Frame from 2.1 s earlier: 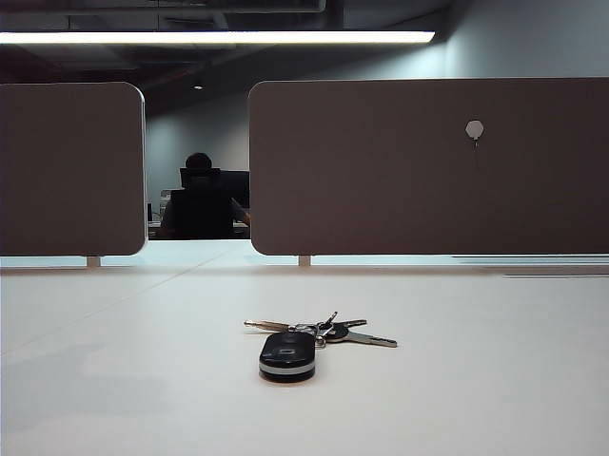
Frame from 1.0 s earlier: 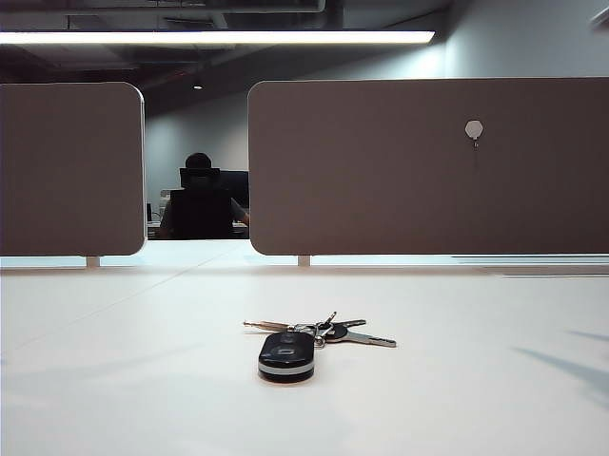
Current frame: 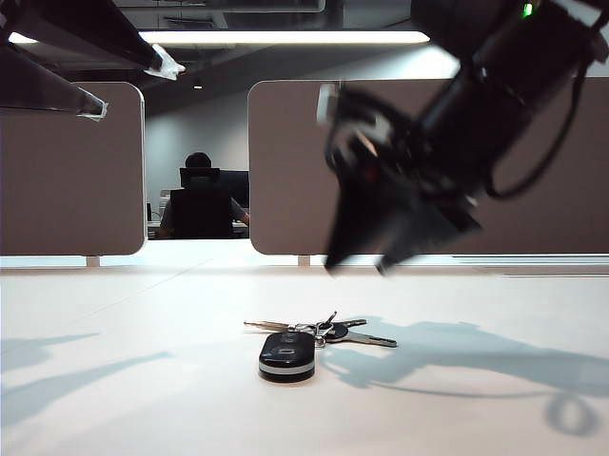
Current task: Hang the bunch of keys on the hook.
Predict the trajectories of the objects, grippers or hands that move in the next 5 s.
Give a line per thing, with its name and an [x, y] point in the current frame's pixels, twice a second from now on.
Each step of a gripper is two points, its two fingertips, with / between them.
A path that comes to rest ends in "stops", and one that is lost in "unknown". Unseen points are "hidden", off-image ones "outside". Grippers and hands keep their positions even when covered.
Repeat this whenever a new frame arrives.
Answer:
bunch of keys with black fob: [304, 347] [304, 347] [304, 347] [284, 345] [281, 344] [280, 344] [276, 342] [269, 338] [267, 338] stops
robot's left gripper: [98, 104]/[157, 63] [97, 104]/[156, 67] [96, 108]/[155, 71] [95, 114]/[154, 78] [95, 114]/[154, 78] [92, 125]/[151, 89] [89, 133]/[148, 99] [84, 147]/[144, 113] [83, 149]/[143, 116] [81, 155]/[141, 122] [79, 159]/[139, 127]
robot's right gripper: [327, 270]/[378, 273] [343, 338]/[386, 323] [330, 356]/[364, 336] [335, 352]/[341, 349] [325, 332]/[328, 330] [289, 283]/[308, 278] [289, 334]/[311, 318] [288, 336]/[294, 332] [291, 324]/[303, 318] [276, 315]/[294, 308] [267, 342]/[283, 334]

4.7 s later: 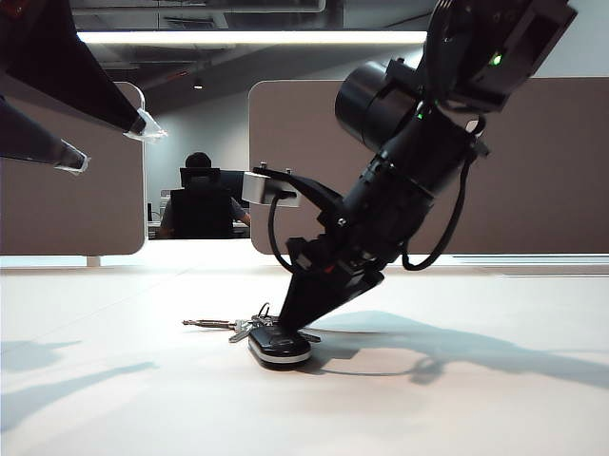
bunch of keys with black fob: [267, 338] [260, 338] [265, 315] [257, 266] [217, 208] [172, 191] [160, 325] [162, 333] [163, 337] stops
robot's left gripper: [79, 159]/[139, 127] [78, 161]/[138, 129] [74, 169]/[134, 138] [89, 141]/[149, 102] [110, 146]/[169, 99] [118, 142]/[175, 109] [130, 138]/[160, 122] [98, 166]/[147, 153] [21, 240]/[85, 251] outside/[50, 215] outside/[32, 225]
robot's right gripper: [278, 338]/[295, 329] [270, 341]/[274, 339] [284, 329]/[287, 327] [276, 204]/[279, 204] [249, 125]/[253, 125] [194, 74]/[199, 76] [172, 46]/[175, 47] [183, 117]/[188, 118] [158, 277]/[193, 267] [113, 327]/[149, 308] [104, 353]/[127, 337]

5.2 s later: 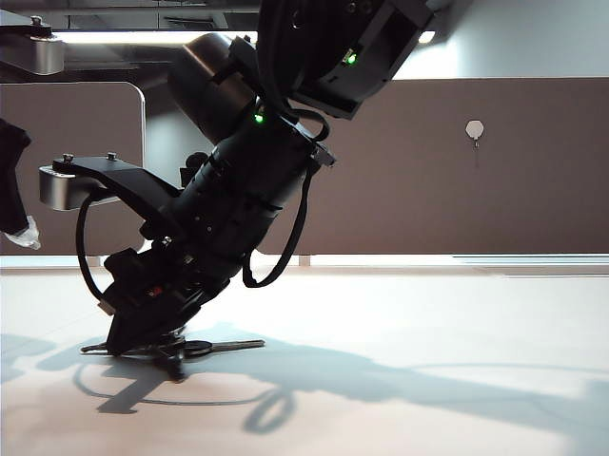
bunch of keys with black fob: [167, 341] [179, 340] [185, 340] [185, 340] [187, 341] [194, 334] [196, 333] [195, 336] [198, 336] [190, 236] [258, 102]
robot's left gripper: outside/[22, 228] outside/[20, 229] outside/[20, 229] outside/[20, 229] outside/[19, 230] outside/[19, 230] outside/[17, 231] outside/[15, 233] outside/[14, 233] outside/[14, 233] outside/[59, 199]
robot's right gripper: [110, 356]/[125, 345] [123, 338]/[126, 336] [138, 249]/[140, 248] [146, 319]/[166, 307] [135, 351]/[155, 333] [152, 339]/[171, 321] [165, 341]/[181, 327] [165, 343]/[171, 338] [169, 343]/[171, 340] [176, 147]/[180, 147] outside

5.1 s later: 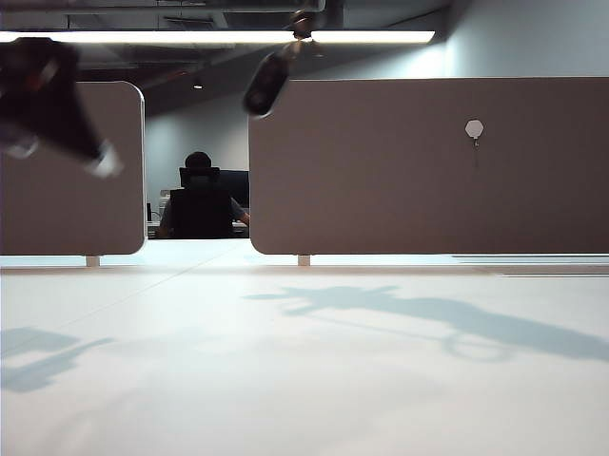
bunch of keys with black fob: [278, 63] [452, 84] [479, 120] [484, 142] [502, 149] [482, 159] [484, 163] [486, 174] [483, 179] [483, 164] [478, 177]
robot's left gripper: [31, 141]/[102, 154] [121, 61]/[192, 52] [182, 105]/[247, 100] [169, 110]/[233, 107] [164, 112]/[229, 107] [164, 113]/[230, 106] [163, 113]/[228, 107] [161, 123]/[227, 117] [157, 133]/[224, 129] stops
robot's right gripper: outside [443, 1]/[446, 1] [462, 61]/[464, 61] [485, 81]/[488, 81] [492, 90]/[494, 90] [478, 113]/[480, 113] [475, 109]/[478, 109] [478, 114]/[481, 114] [478, 119]/[480, 119] [479, 103]/[482, 103] [476, 113]/[478, 113]

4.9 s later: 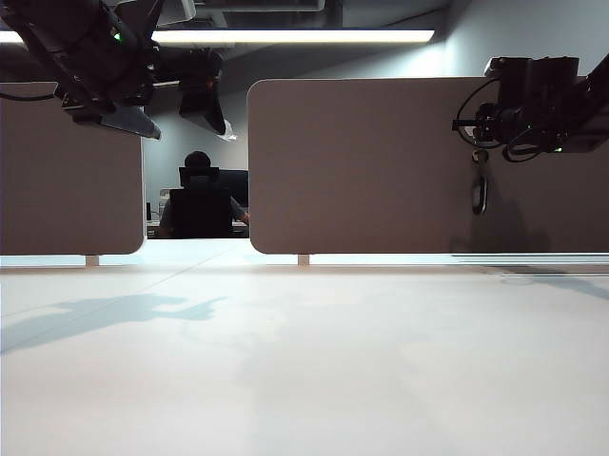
robot's left gripper: [157, 133]/[223, 131] [157, 134]/[222, 133] [154, 143]/[220, 143] [152, 150]/[218, 151] [151, 153]/[217, 154] [150, 154]/[216, 156] [145, 68]/[174, 66] outside outside outside outside
robot's right gripper: [477, 119]/[480, 119] [472, 113]/[474, 113] [472, 118]/[474, 118] [478, 119]/[480, 119] [478, 121]/[481, 120] [467, 104]/[486, 103] [487, 23]/[488, 24] outside outside outside outside

